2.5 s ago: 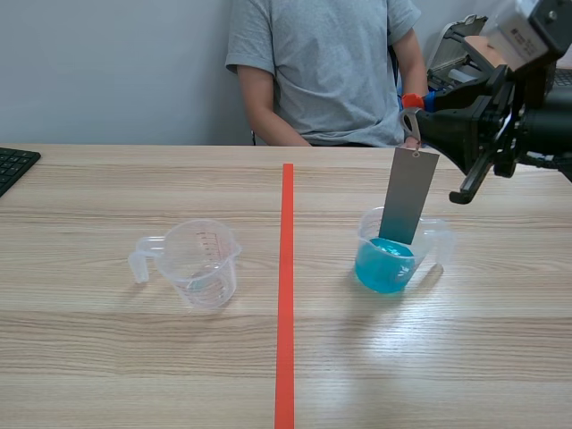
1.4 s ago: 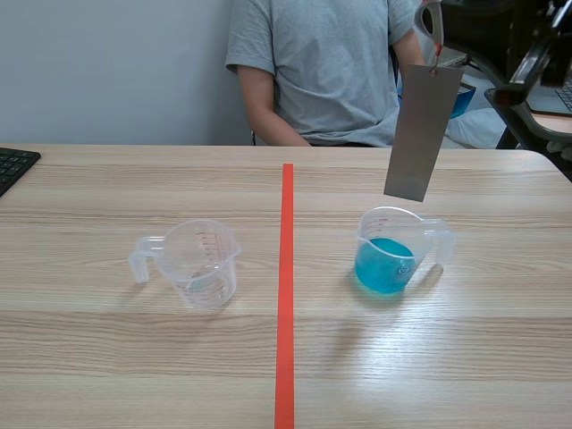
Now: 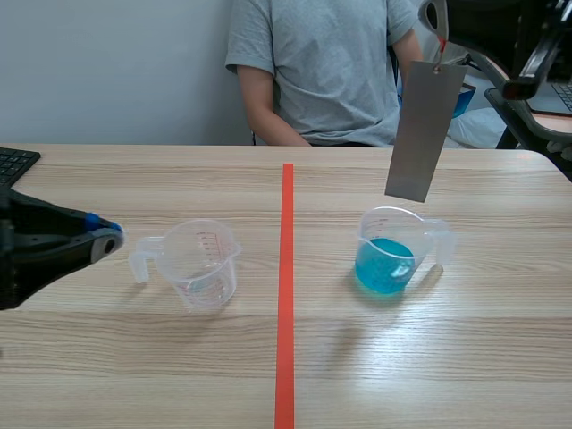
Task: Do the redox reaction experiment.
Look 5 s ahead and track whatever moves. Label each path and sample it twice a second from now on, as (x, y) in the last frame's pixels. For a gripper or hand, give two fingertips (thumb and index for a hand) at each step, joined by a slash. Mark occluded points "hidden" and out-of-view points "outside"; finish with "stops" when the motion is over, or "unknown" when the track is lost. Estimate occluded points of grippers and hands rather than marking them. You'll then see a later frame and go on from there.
metal strip with red tab: (424, 126) (425, 125) (424, 125) (424, 125) (424, 125) (424, 125) (424, 125) (424, 125) (424, 125) (424, 125) (401, 119)
robot's left gripper: (108, 231)/(108, 231) (250, 217)/(250, 217) (317, 198)/(317, 198) (344, 190)/(344, 190) (361, 189)/(361, 189) (368, 184)/(368, 184) (369, 183)/(369, 183) (363, 176)/(363, 176) (183, 185)/(183, 185) outside outside

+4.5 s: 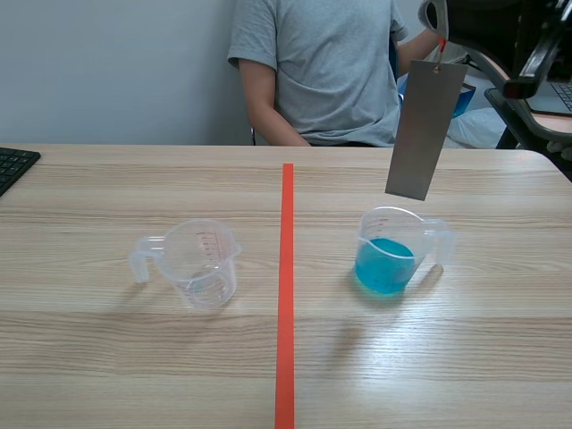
metal strip with red tab: (424, 125) (401, 119) (378, 113) (356, 107) (287, 129) (218, 151) (166, 173) (177, 199) (187, 222) (189, 236) (184, 253)
robot's right gripper: (430, 12)/(431, 10) (430, 12)/(431, 10) (424, 7)/(426, 5) outside outside (127, 37)/(129, 35) (113, 70)/(115, 68) (124, 94)/(126, 92) (149, 149)/(151, 147) (150, 175)/(151, 173) (102, 220)/(136, 160)

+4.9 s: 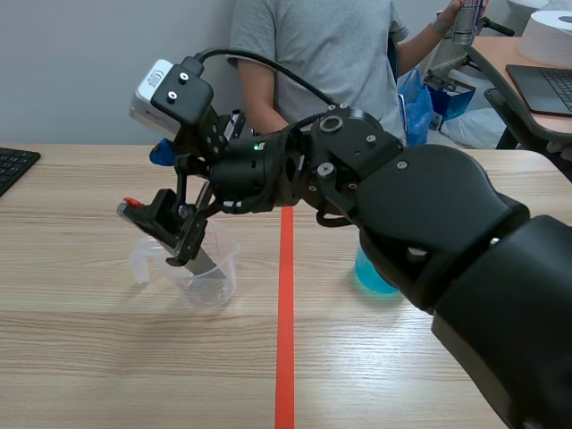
metal strip with red tab: (186, 250) (178, 263) (170, 275) stops
blue and silver drink can: (468, 16) (467, 16) (467, 15) hidden hidden hidden hidden hidden hidden (500, 15) (503, 20)
hand on the left: outside outside outside outside outside outside outside outside outside (271, 101)/(268, 117) (170, 136)/(146, 146)
hand on the right: (460, 4)/(485, 4) (458, 4)/(484, 3) (457, 4)/(484, 3) outside outside outside outside outside outside (493, 12)/(514, 5) (498, 9)/(517, 12)
robot's left gripper: outside outside outside outside outside outside/(6, 365) outside/(66, 262) (21, 180)/(93, 227) outside/(63, 206) stops
robot's right gripper: (127, 208)/(154, 161) (17, 244)/(80, 161) (132, 185)/(202, 120) (292, 196)/(364, 129) (314, 259)/(401, 178) (337, 251)/(423, 174) (337, 246)/(423, 170) stops

